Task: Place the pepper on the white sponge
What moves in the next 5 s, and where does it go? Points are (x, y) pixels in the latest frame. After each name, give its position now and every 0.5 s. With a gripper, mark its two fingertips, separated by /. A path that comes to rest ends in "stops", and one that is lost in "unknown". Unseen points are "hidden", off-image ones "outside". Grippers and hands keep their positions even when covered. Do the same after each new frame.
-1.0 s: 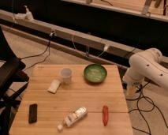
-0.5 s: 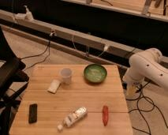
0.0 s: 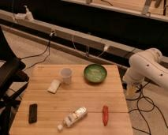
robot's right gripper: (129, 95)/(125, 80) (129, 95)/(125, 80) (129, 94)/(125, 81) (126, 97)/(123, 85) (127, 95)/(124, 84) (122, 96)/(120, 84) (124, 96)/(121, 85) (124, 98)/(121, 86) (121, 96)/(118, 85) (124, 96)/(121, 85) (121, 100)/(118, 88)

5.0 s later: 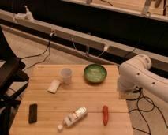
robot's right gripper: (121, 100)/(118, 88) (122, 105)/(119, 87) (113, 106)/(118, 93) (114, 104)/(117, 95) (111, 106)/(114, 98) (112, 106)/(115, 98) (109, 109)/(113, 98) (109, 108)/(113, 100) (107, 110)/(112, 100) (104, 109)/(115, 99) (104, 107)/(116, 104)

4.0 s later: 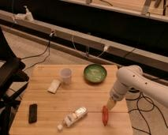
robot's right gripper: (107, 110)/(112, 100) (104, 109)/(115, 99) (104, 107)/(116, 104) (105, 108)/(113, 105) (104, 109)/(111, 105) (103, 107)/(111, 103) (100, 108)/(112, 102) (98, 111)/(112, 104) (96, 115)/(109, 108) (99, 114)/(107, 109) (100, 114)/(106, 110)

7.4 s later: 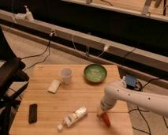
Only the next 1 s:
robot's right gripper: (99, 114)/(107, 110) (99, 114)/(107, 110) (102, 112)/(104, 111)

